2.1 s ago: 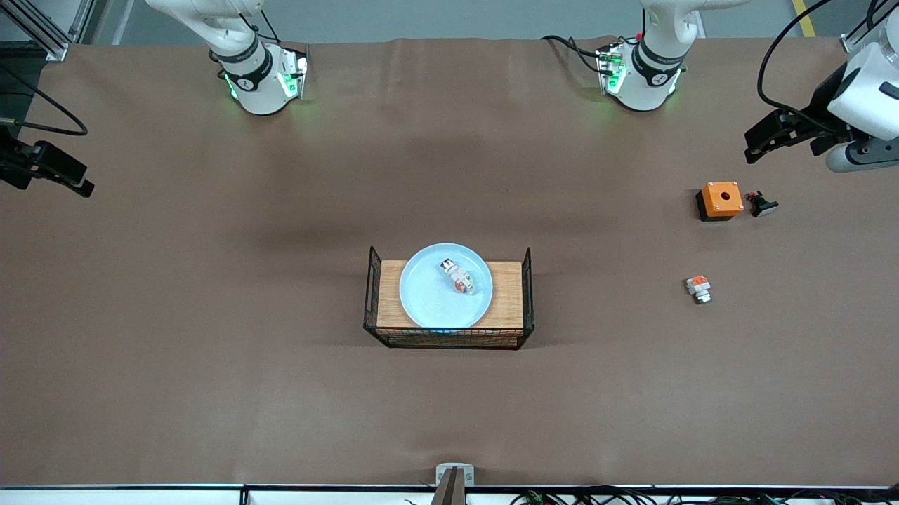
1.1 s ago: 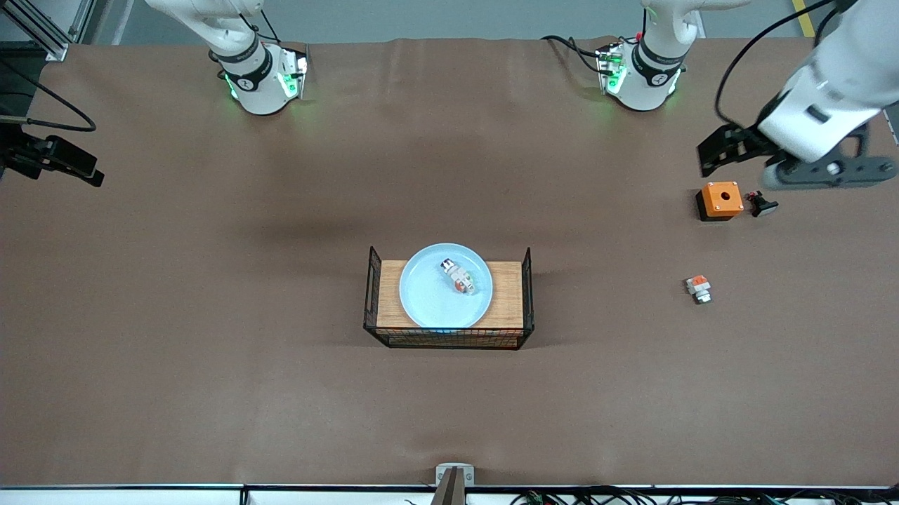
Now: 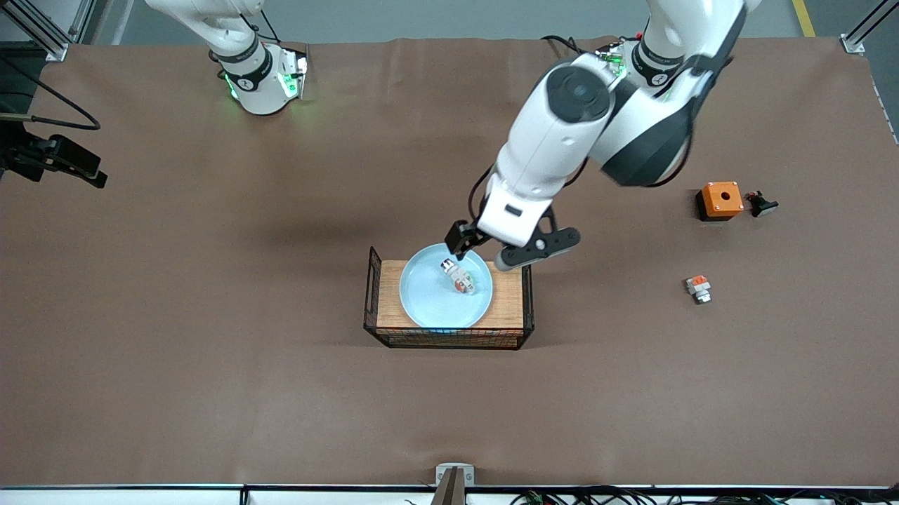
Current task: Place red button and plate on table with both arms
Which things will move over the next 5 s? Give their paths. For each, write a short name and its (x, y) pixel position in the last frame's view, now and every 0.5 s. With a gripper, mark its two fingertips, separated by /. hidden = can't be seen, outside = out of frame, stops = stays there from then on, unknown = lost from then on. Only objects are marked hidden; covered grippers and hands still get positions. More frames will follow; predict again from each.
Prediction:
red button with white body: (458, 276) (458, 276) (458, 276) (458, 280) (481, 281) (564, 282) (645, 295) (712, 312) (731, 322) (742, 320) (744, 317)
robot's left gripper: (460, 255)/(503, 241) (446, 275)/(481, 259) (444, 286)/(476, 271) (452, 285)/(467, 278) (462, 285)/(475, 277) (548, 283)/(564, 275) (664, 308)/(681, 304) (723, 323)/(740, 321) (722, 330)/(737, 329) (735, 323)/(750, 325) (740, 315)/(754, 322)
robot's right gripper: (43, 176)/(102, 182) (65, 185)/(123, 189) (91, 187)/(148, 190) (164, 174)/(215, 191) (241, 167)/(289, 188) (328, 176)/(366, 203) (402, 200)/(427, 233) (421, 221)/(444, 254) (423, 233)/(442, 260) (425, 239)/(440, 260) (427, 242)/(439, 260)

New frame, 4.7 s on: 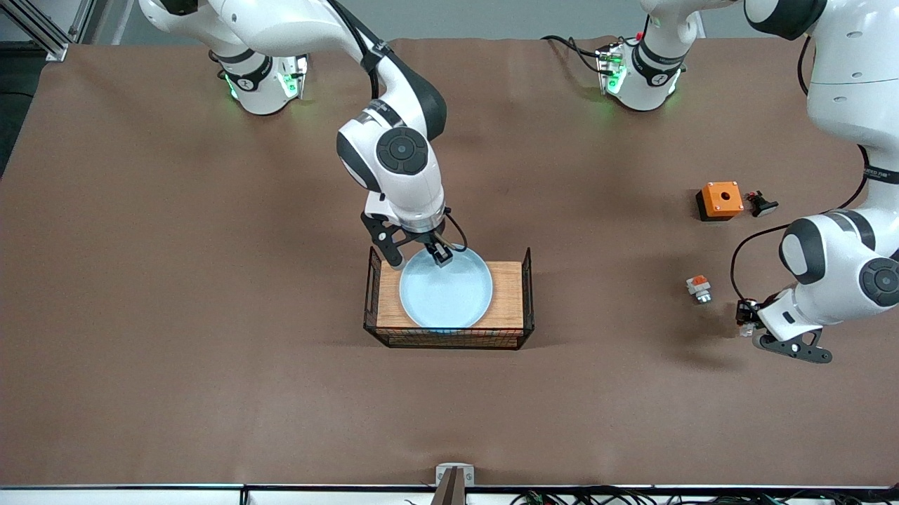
light blue plate: (445, 286) (451, 286) (457, 285) (460, 286) (454, 270) (429, 240) (346, 219) (236, 232) (203, 269) (200, 293) (213, 295)
robot's left gripper: (741, 320)/(755, 324) (738, 313)/(751, 321) (726, 310)/(744, 321) (717, 317)/(756, 334) (739, 328)/(787, 332) (746, 323)/(793, 310) (775, 300)/(824, 284) (788, 273)/(840, 256) (799, 226)/(858, 214) (797, 182)/(858, 172) (792, 175)/(853, 165)
robot's right gripper: (425, 239)/(440, 261) (430, 246)/(437, 257) (432, 249)/(435, 253) (435, 253)/(436, 254) (433, 243)/(434, 245) (405, 200)/(406, 201) (291, 183)/(293, 184) (181, 214)/(183, 214) (151, 274)/(153, 274) (148, 296)/(150, 296) (169, 296)/(171, 295)

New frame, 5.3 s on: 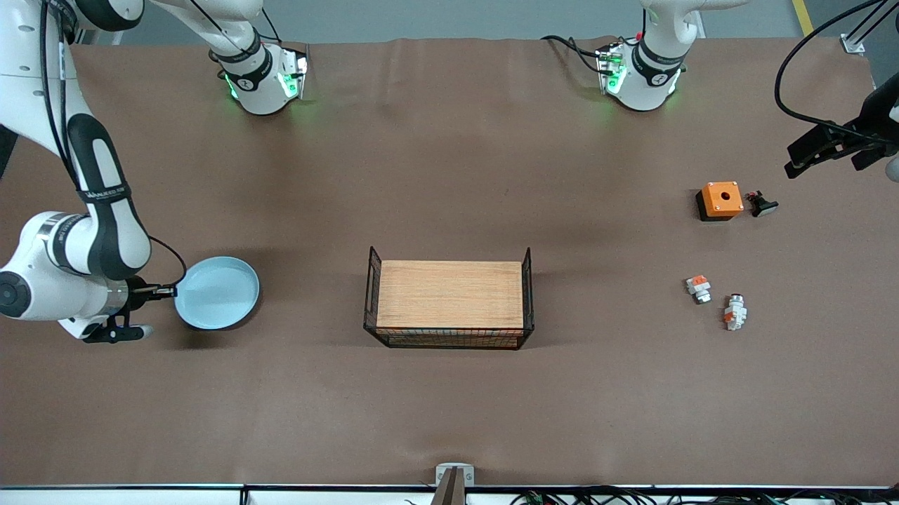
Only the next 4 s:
robot's left gripper: (790, 174)/(851, 166) (779, 171)/(840, 165) (778, 169)/(840, 164) stops
robot's right gripper: (170, 292)/(173, 292) (168, 297)/(175, 296) (130, 297)/(166, 294) (126, 282)/(174, 284) (78, 234)/(135, 236) (36, 217)/(101, 216) (40, 214)/(98, 212) (36, 211)/(94, 207) unknown

